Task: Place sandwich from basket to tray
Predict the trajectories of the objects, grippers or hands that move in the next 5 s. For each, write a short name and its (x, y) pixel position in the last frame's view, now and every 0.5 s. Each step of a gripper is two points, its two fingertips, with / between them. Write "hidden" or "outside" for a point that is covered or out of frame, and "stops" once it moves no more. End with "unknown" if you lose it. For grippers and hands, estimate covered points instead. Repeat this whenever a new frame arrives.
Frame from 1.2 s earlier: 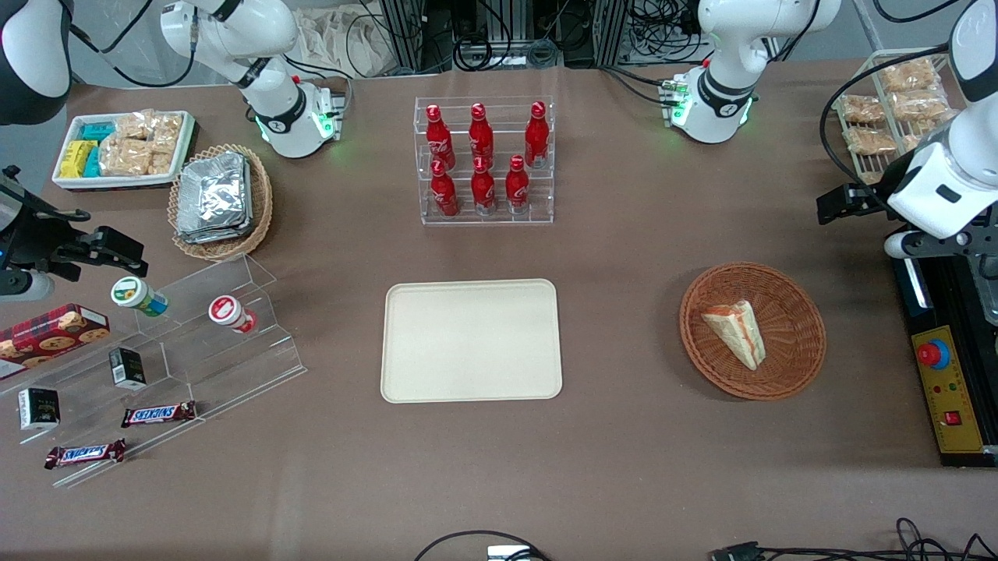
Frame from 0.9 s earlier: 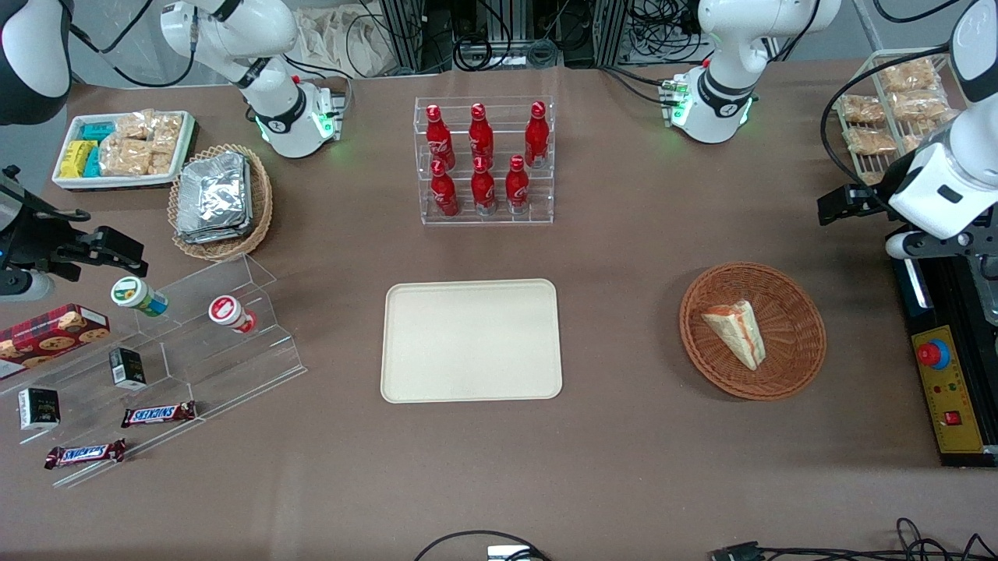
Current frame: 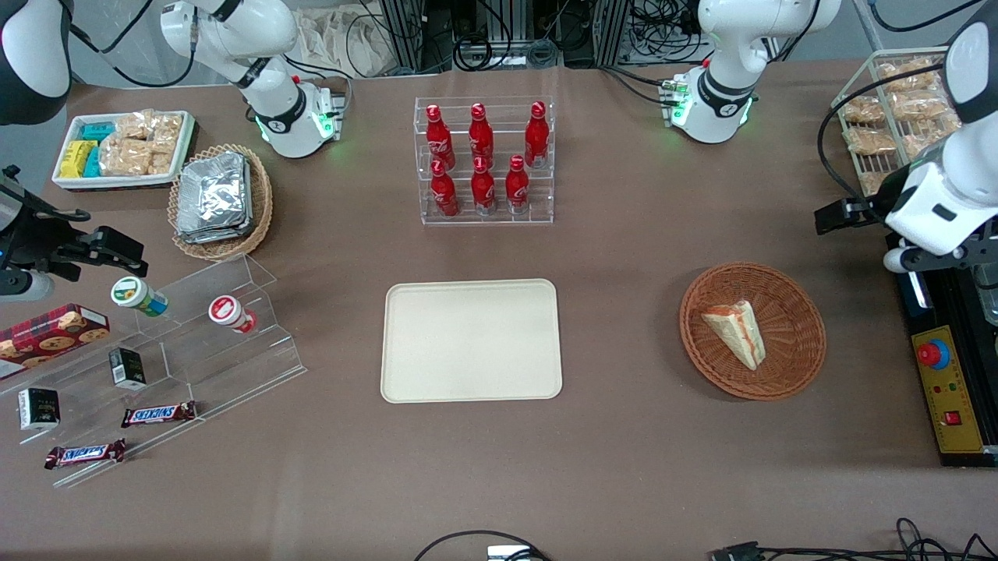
wrapped triangular sandwich: (738, 332) (738, 332) (738, 332) (738, 334) (738, 336) (733, 333) (655, 336) (599, 341) (564, 345) (535, 349) hidden
gripper: (821, 229)/(881, 221) (773, 283)/(821, 266) (736, 315)/(774, 295) (716, 330)/(752, 310) (717, 329)/(742, 314) (732, 323)/(740, 318) (645, 325)/(652, 320) (576, 327)/(585, 327) (535, 322)/(544, 324) (535, 333)/(545, 335) (533, 333)/(549, 334)

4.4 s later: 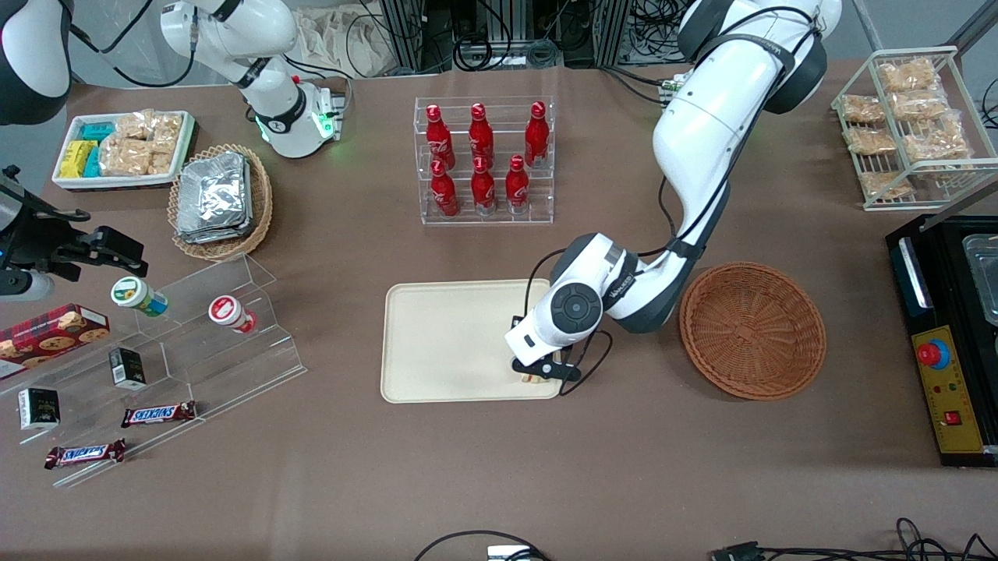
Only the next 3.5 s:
gripper: (536, 333)/(545, 334) (534, 333)/(547, 334) (523, 336)/(562, 338) (573, 338)/(621, 335) (740, 280)/(799, 274) (827, 224)/(892, 217) (840, 214)/(904, 209) (816, 202)/(879, 199)

